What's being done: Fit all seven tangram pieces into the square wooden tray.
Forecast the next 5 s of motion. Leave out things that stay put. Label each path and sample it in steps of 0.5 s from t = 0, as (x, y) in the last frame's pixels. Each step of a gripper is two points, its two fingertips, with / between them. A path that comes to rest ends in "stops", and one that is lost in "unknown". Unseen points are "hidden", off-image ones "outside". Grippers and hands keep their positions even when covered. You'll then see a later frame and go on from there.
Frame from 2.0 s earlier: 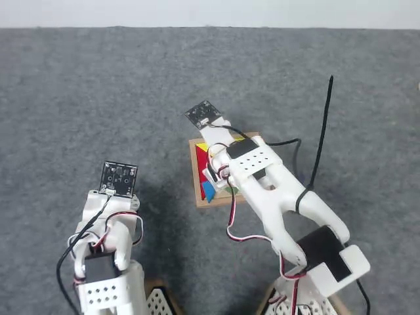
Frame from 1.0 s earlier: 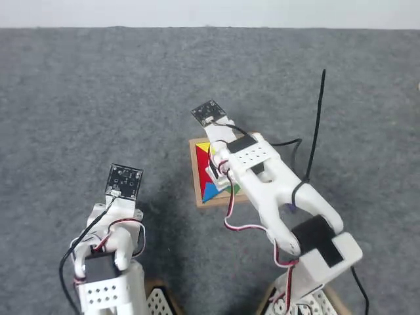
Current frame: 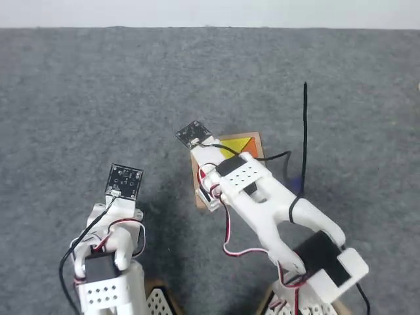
purple triangle piece: (292, 193) hidden (292, 193) (292, 193) (292, 193) (292, 193) (299, 190) (304, 185) (304, 184) (312, 179) (314, 177)
right gripper: (216, 194)/(221, 190) (246, 171)/(253, 167) (278, 180)/(285, 177) (301, 183)/(308, 182) (293, 181)/(300, 180) (290, 191)/(296, 190) (301, 189)/(308, 189) (304, 172)/(310, 171) (300, 172)/(306, 170) (309, 170)/(316, 170) (311, 170)/(317, 169)

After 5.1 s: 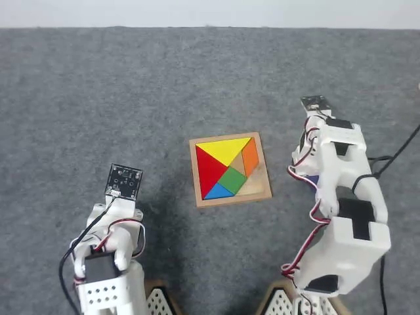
purple triangle piece: (314, 177) (302, 166) (294, 157) (293, 156) (298, 159) (303, 159) (303, 155) hidden hidden hidden (310, 141)
right gripper: (310, 170)/(317, 169) (299, 155)/(305, 153) (290, 147)/(296, 146) (289, 148)/(295, 147) (297, 153)/(303, 152) (303, 157)/(309, 156) (300, 147)/(306, 149) (301, 149)/(308, 151) (306, 159)/(313, 161) (321, 154)/(327, 157) (320, 129)/(326, 131)

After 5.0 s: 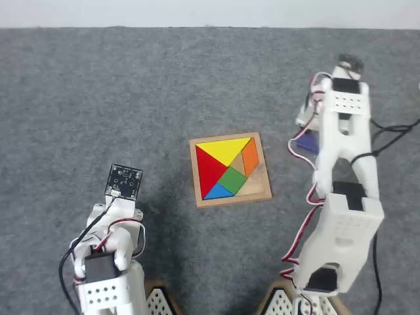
purple triangle piece: (310, 141) (308, 140) (299, 161) (289, 181) (293, 186) (295, 180) (293, 178) (293, 180) (296, 184) (299, 189) (301, 192)
right gripper: (320, 129)/(326, 131) (314, 127)/(320, 131) (301, 149)/(307, 151) (288, 171)/(295, 171) (290, 181)/(296, 179) (311, 170)/(318, 168) (298, 167)/(305, 166) (286, 170)/(292, 169) (290, 176)/(296, 174) (294, 182)/(300, 179) (297, 184)/(303, 181)

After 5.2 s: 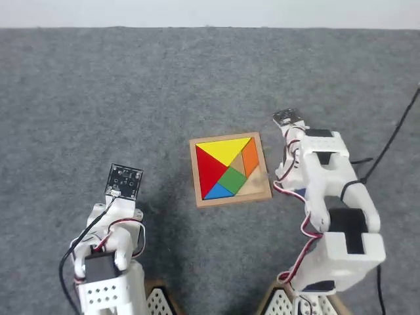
purple triangle piece: (302, 193) (299, 205) (299, 209) (302, 210) (303, 210) (303, 211) (303, 213) (305, 208) (303, 191) hidden hidden
right gripper: (298, 185)/(304, 182) (298, 184)/(304, 180) (289, 196)/(293, 191) (301, 203)/(305, 198) (301, 203)/(304, 197) (303, 204)/(306, 198) (309, 210)/(311, 204) (315, 212)/(317, 205) (309, 198)/(313, 192) (298, 188)/(303, 183) (287, 179)/(293, 175)

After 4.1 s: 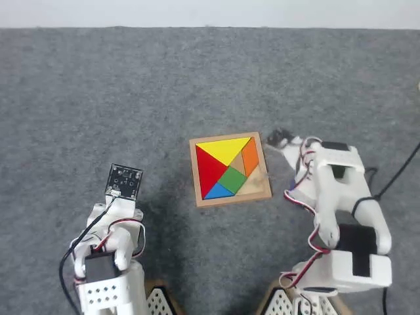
purple triangle piece: (302, 188) hidden hidden (291, 178) (291, 182) hidden hidden hidden (299, 187) (298, 189) (298, 191)
right gripper: (308, 195)/(312, 190) (296, 186)/(301, 182) (284, 177)/(290, 174) (280, 175)/(287, 172) (284, 174)/(291, 172) (290, 178)/(296, 174) (295, 185)/(300, 180) (304, 190)/(306, 184) (307, 191)/(309, 184) (309, 190)/(310, 183) (309, 188)/(310, 181)

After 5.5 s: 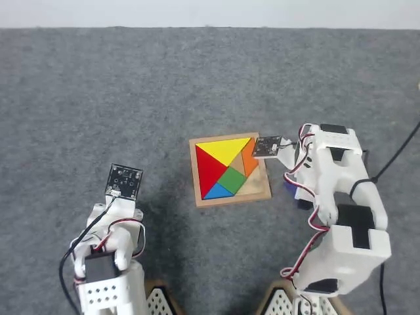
purple triangle piece: (298, 190) (299, 187) (304, 198) hidden hidden hidden (301, 188) hidden (291, 184) (291, 184) (287, 188)
right gripper: (308, 189)/(310, 182) (308, 186)/(310, 179) (314, 182)/(318, 176) (306, 198)/(310, 193) (303, 203)/(306, 198) (303, 196)/(306, 191) (298, 181)/(303, 177) (287, 187)/(292, 183) (283, 181)/(289, 178) (283, 179)/(289, 176) (283, 177)/(290, 174)

